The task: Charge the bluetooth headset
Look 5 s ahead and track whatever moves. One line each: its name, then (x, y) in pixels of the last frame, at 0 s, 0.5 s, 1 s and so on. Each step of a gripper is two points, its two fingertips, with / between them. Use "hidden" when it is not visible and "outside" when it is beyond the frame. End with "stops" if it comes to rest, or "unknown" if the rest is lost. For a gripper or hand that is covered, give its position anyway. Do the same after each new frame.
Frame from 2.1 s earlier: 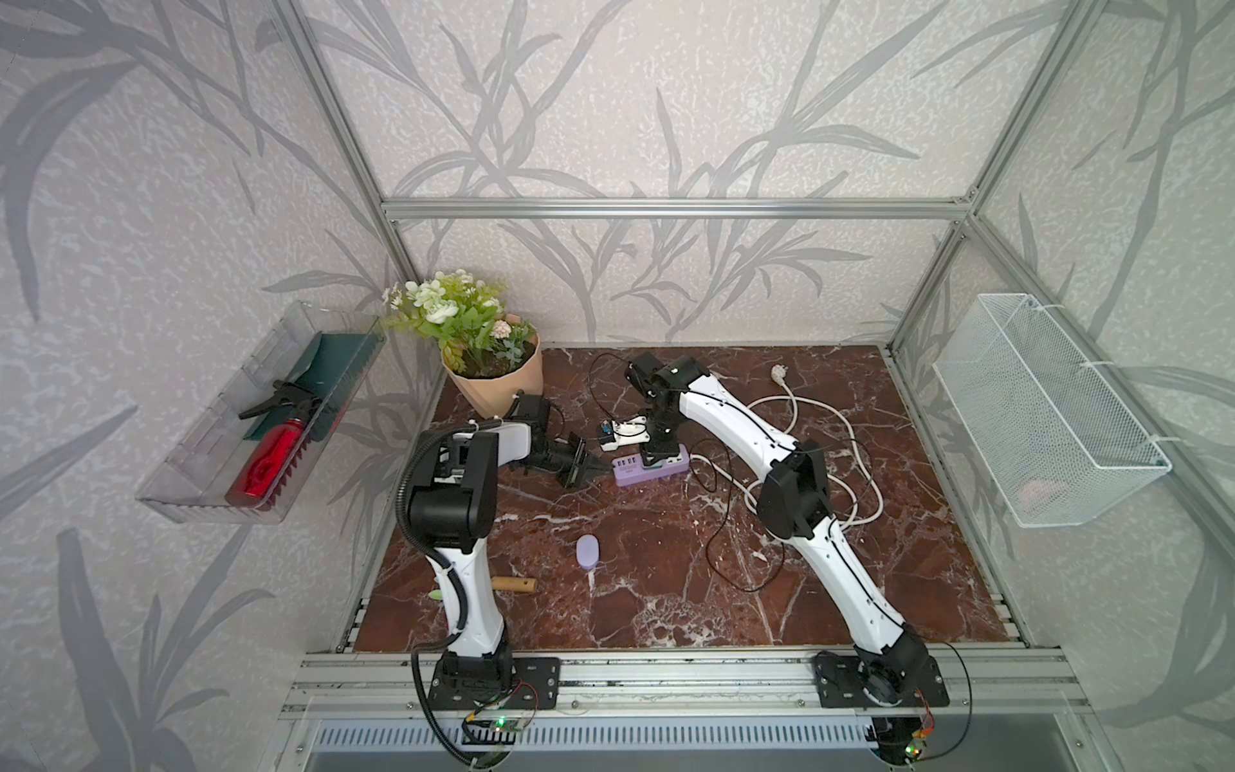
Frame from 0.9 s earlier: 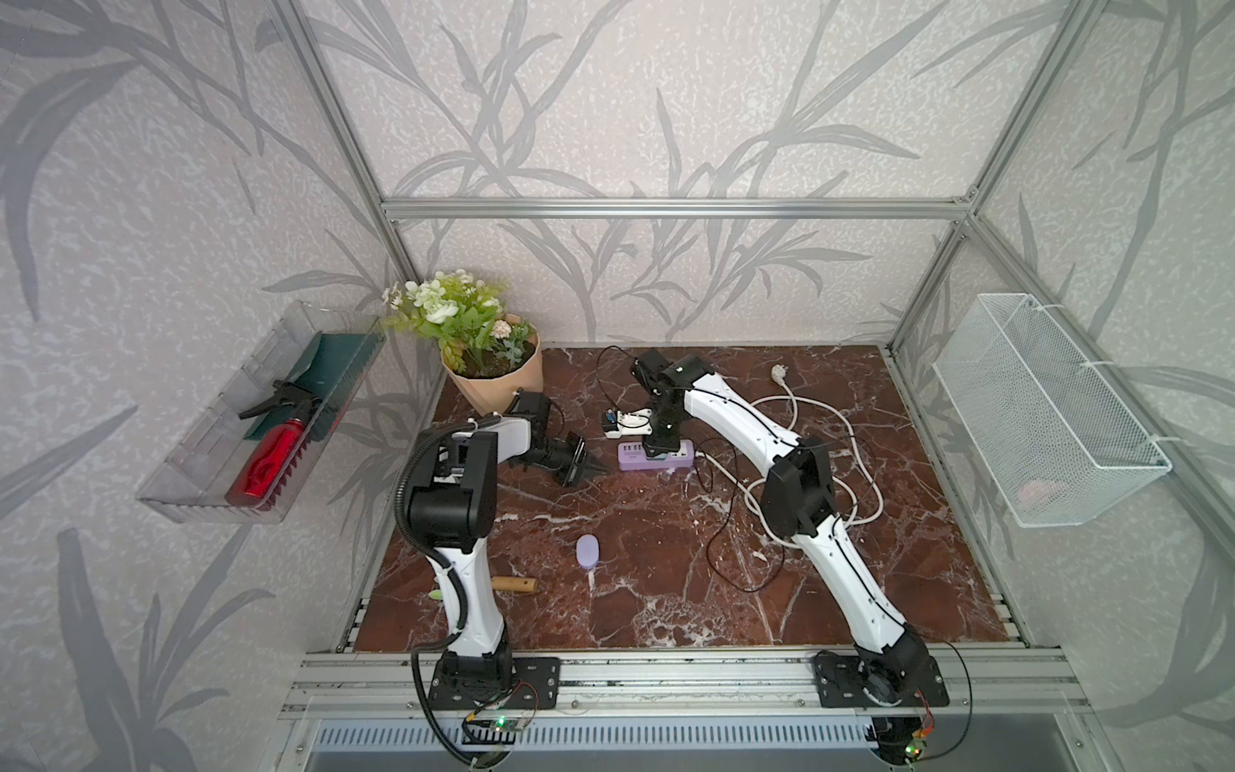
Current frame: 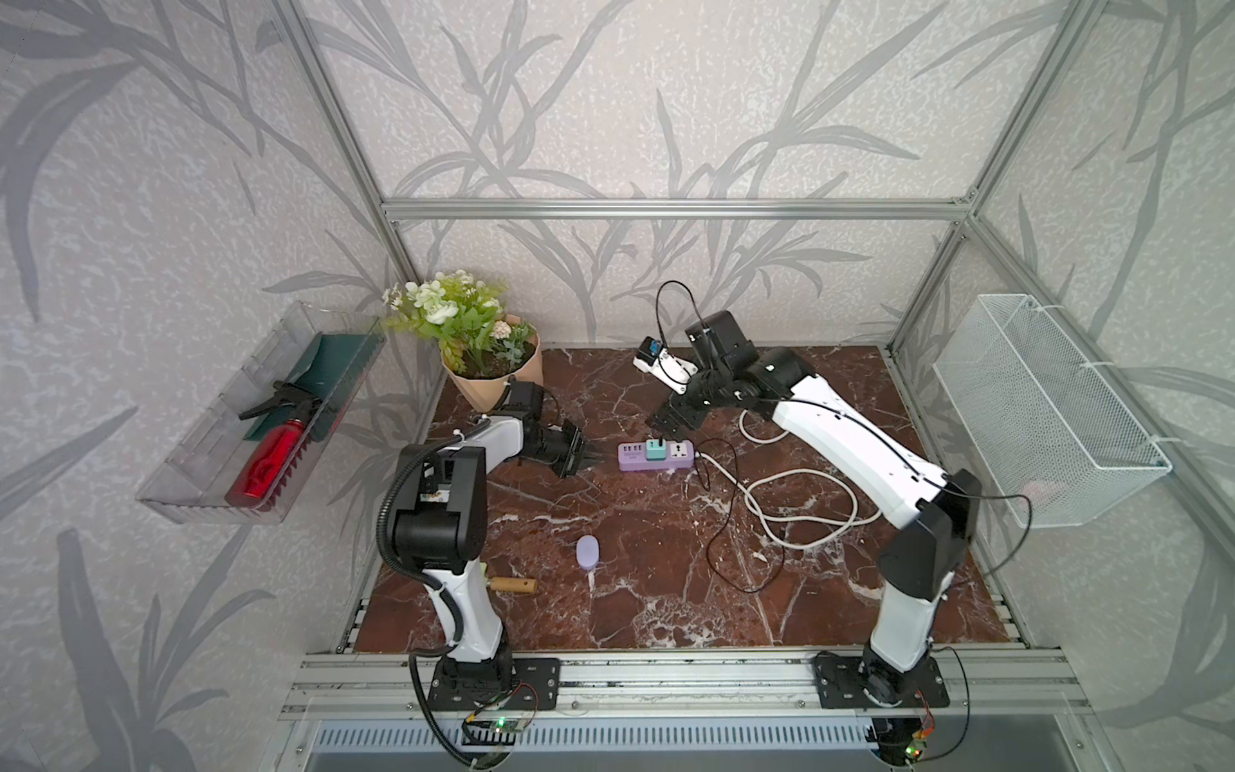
black charging cable: (733, 529) (733, 529) (733, 529) (733, 528) (723, 526) (679, 531) (680, 507) (685, 488) stops
robot's left gripper: (605, 456)/(606, 450) (605, 456)/(606, 450) (589, 481)/(597, 468) (581, 512)/(591, 497) (582, 511)/(592, 496) (594, 473)/(599, 459) (600, 459)/(603, 446) (612, 460)/(616, 444) (612, 447)/(614, 438) (618, 446)/(619, 444) (619, 436)/(619, 436)
robot's right gripper: (646, 421)/(670, 382) (739, 503)/(763, 490) (781, 558)/(813, 559) (774, 549)/(790, 552) (769, 549)/(769, 549) (653, 540)/(653, 540) (641, 500)/(641, 500) (638, 456)/(638, 456) (638, 459)/(638, 458) (640, 457)/(640, 456) (649, 443)/(664, 420)

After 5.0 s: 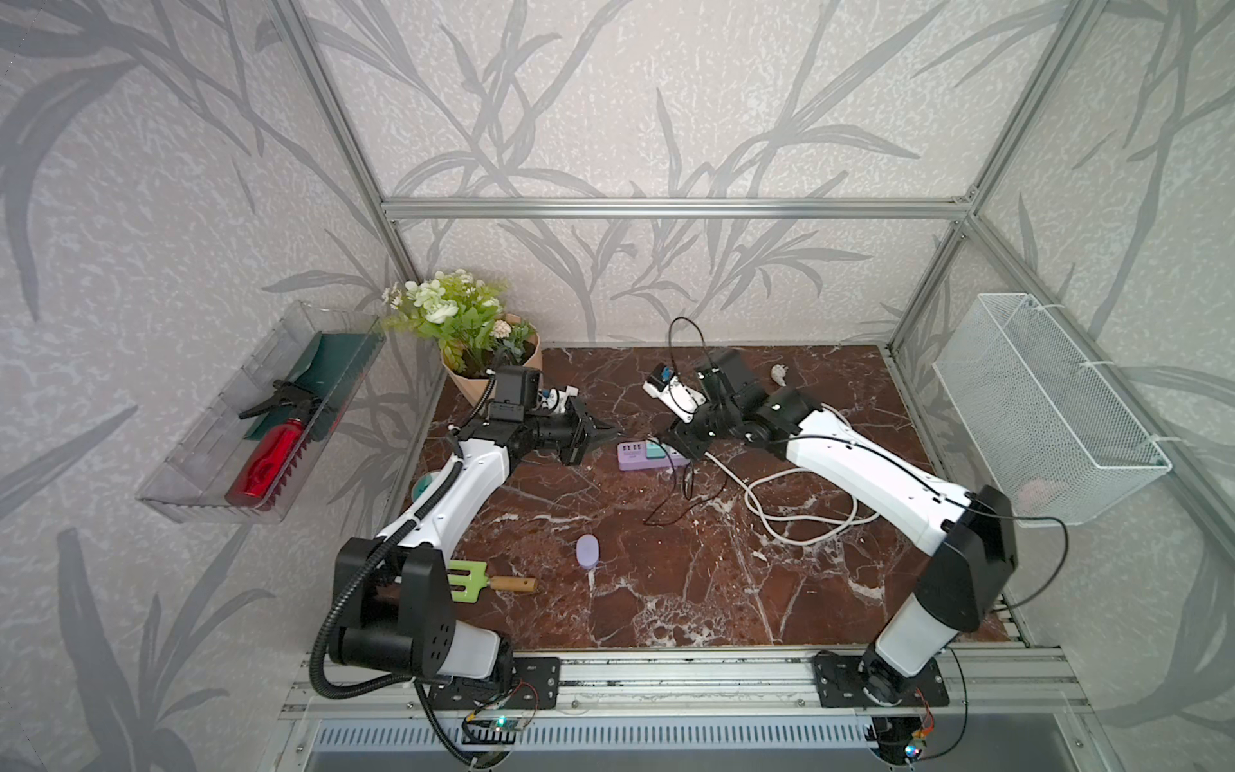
black charging cable: (687, 481) (685, 465) (686, 438) (689, 422) (691, 411) (693, 410) (693, 401) (693, 401) (693, 401) (695, 407) (706, 422)
robot's left gripper: (618, 433)/(618, 433) (631, 384)/(631, 384) (635, 361)/(635, 361) (649, 356)/(649, 356) (649, 354)/(649, 354) (648, 354)/(648, 354) (647, 346)/(647, 346) (648, 347)/(648, 347) (648, 347)/(648, 347) (648, 348)/(648, 347) (592, 385)/(615, 365)
robot's right gripper: (655, 439)/(669, 420) (633, 446)/(638, 445) (645, 395)/(653, 399) (650, 365)/(653, 367) (668, 347)/(671, 350) (659, 343)/(661, 346) (654, 362)/(655, 366) (655, 346)/(656, 350) (655, 339)/(655, 341) (655, 339)/(655, 340) (695, 368)/(695, 369)

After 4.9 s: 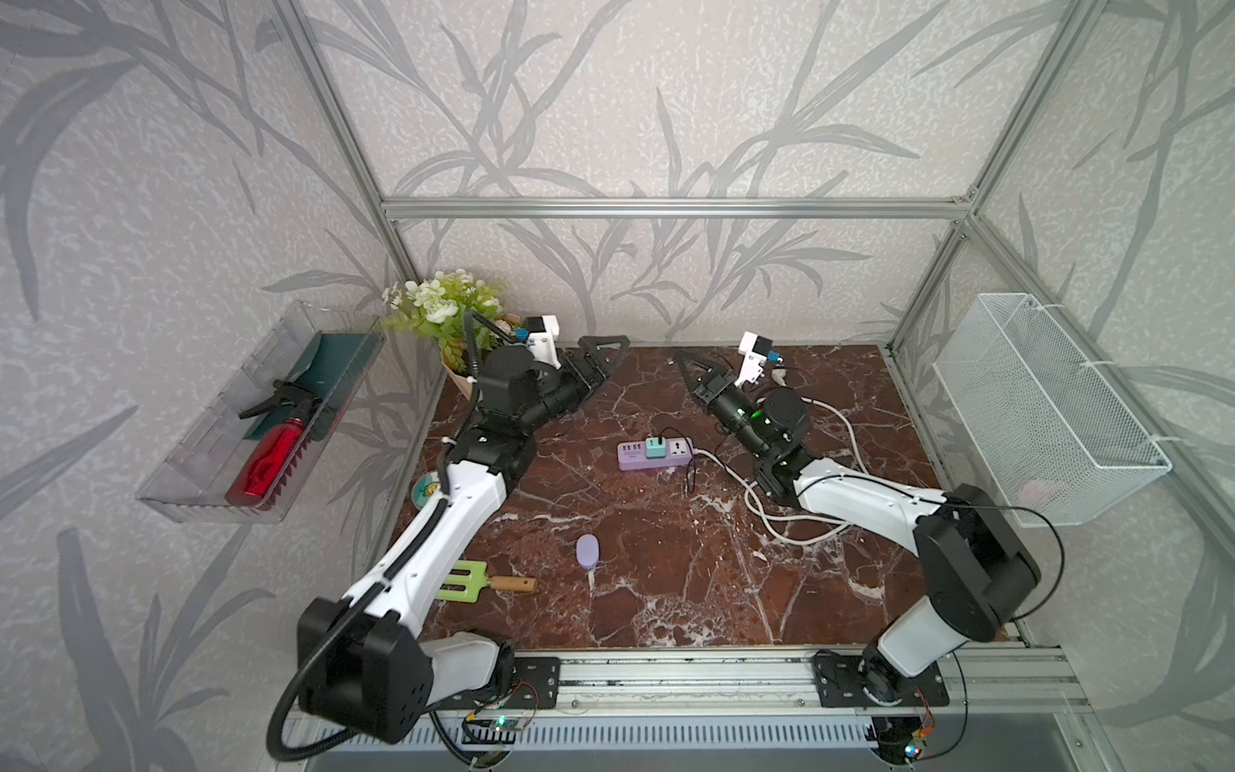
black charging cable: (700, 417) (715, 433) (717, 448) (718, 452) (718, 452) (718, 452) (718, 444) (707, 446) (709, 438) stops
lavender bluetooth headset case: (587, 552) (587, 552) (587, 552) (587, 552) (587, 552) (596, 535) (650, 438) (687, 400) (705, 402) stops
robot's left gripper: (613, 374)/(630, 349) (567, 513)/(600, 490) (571, 563)/(604, 542) (581, 550)/(604, 539) (583, 555)/(604, 546) (590, 547)/(607, 540) (646, 436)/(657, 427) (679, 396)/(686, 388) (701, 398)/(706, 390) stops
robot's right gripper: (678, 353)/(678, 354) (719, 400)/(720, 400) (730, 431)/(731, 431) (743, 430)/(744, 431) (744, 433)/(746, 434) (745, 433)/(746, 434) (731, 420)/(733, 419) (706, 425)/(707, 425) (726, 397)/(727, 396) (722, 385)/(724, 384) (723, 380)/(725, 379)

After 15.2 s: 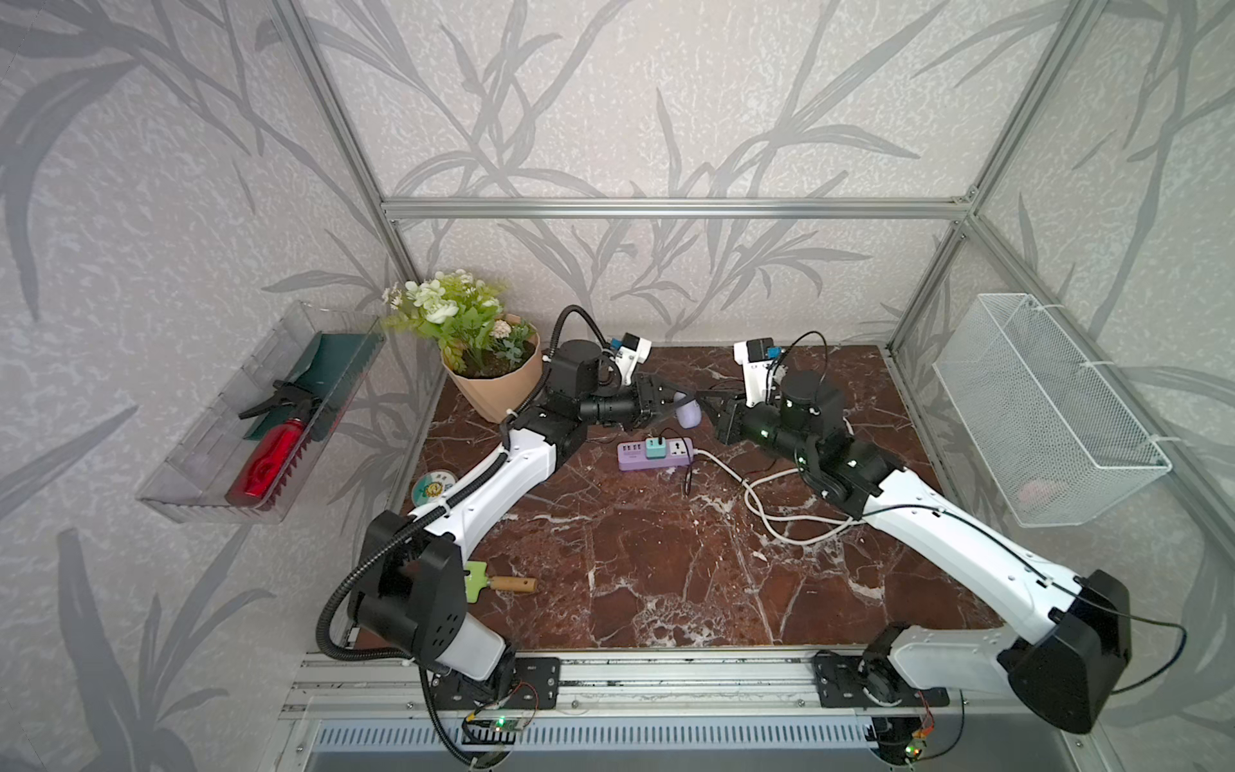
black charging cable: (700, 438) (699, 432) (696, 432) (695, 433) (694, 434) (693, 435) (708, 434) (720, 434) (709, 458) (694, 491) (691, 494)
lavender bluetooth headset case: (689, 413) (687, 398) (683, 397) (680, 400) (675, 401) (670, 404) (689, 397) (690, 396) (641, 450) (589, 523) (592, 525)
robot's left gripper: (685, 409)/(691, 401) (683, 395)/(689, 386) (679, 392)/(685, 382) (677, 401)/(684, 390) (673, 396)/(679, 385) (670, 405)/(677, 393) (685, 385)/(692, 375) (689, 379)/(694, 372) (621, 439)/(635, 431) (587, 529)/(604, 523) (592, 524)/(609, 519)
robot's right gripper: (694, 400)/(695, 399) (690, 388)/(692, 388) (684, 381)/(685, 381) (683, 394)/(684, 394) (676, 388)/(677, 388) (675, 398)/(677, 398) (655, 436)/(671, 432) (669, 466)/(688, 460) (684, 489)/(699, 478) (719, 482)/(737, 470) (726, 482)/(747, 475)

